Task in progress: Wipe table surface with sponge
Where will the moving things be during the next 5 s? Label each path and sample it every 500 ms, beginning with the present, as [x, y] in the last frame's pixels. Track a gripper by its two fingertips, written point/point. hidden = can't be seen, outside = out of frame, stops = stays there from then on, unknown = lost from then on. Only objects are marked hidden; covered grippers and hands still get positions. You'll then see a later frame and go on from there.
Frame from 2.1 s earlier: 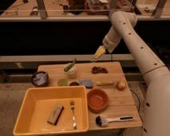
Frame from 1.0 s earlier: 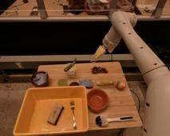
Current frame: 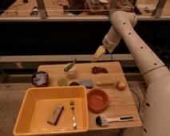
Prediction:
robot's right gripper: [107, 54]/[95, 61] [106, 56]/[94, 64] [104, 63]/[94, 75] [102, 64]/[93, 77] [96, 67]/[90, 82] [94, 66]/[91, 82] [91, 70]/[89, 85] [88, 72]/[88, 87] [88, 74]/[88, 88] [88, 75]/[89, 89] [87, 75]/[87, 89]

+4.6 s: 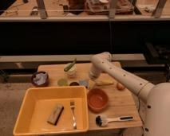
blue sponge: [86, 84] [86, 84] [86, 84] [86, 84] [86, 84] [87, 84] [88, 84] [88, 84] [88, 84] [88, 84] [90, 84]
robot's right gripper: [88, 75]/[89, 89] [86, 75]/[87, 89] [86, 76]/[87, 89] [86, 79]/[87, 90] [87, 83]/[87, 88] [89, 84]/[89, 88] [89, 84]/[90, 89] [90, 86]/[90, 87] stops

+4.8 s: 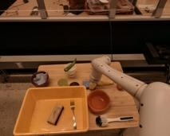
blue sponge: [89, 84] [91, 85] [93, 85] [97, 84] [99, 79] [94, 77] [90, 80] [94, 82] [100, 83] [100, 77] [95, 76]
yellow corn cob: [105, 83] [106, 83] [108, 83] [111, 83] [113, 81] [114, 80] [115, 80] [115, 80] [115, 80] [113, 79] [108, 78]
robot's right gripper: [90, 86]/[90, 87] [90, 85]/[90, 86] [93, 85]/[93, 86] [98, 85]/[98, 86] [101, 80]/[101, 80] [96, 77]/[96, 78] [90, 80]/[90, 81] [94, 84]/[94, 85] [103, 83]/[103, 84] [103, 77]/[103, 78] [96, 77]/[96, 77]

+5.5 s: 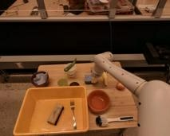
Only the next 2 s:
blue sponge: [91, 80] [97, 83] [104, 81] [98, 78] [94, 76]
yellow corn cob: [105, 79] [105, 80] [112, 80] [106, 78] [101, 75]
dark grape bunch: [99, 70] [99, 70] [99, 70] [97, 69] [96, 67]
robot's right gripper: [92, 80]/[92, 80] [99, 84]/[99, 84] [106, 82]/[106, 82] [102, 76]/[102, 77] [94, 78]/[94, 79]

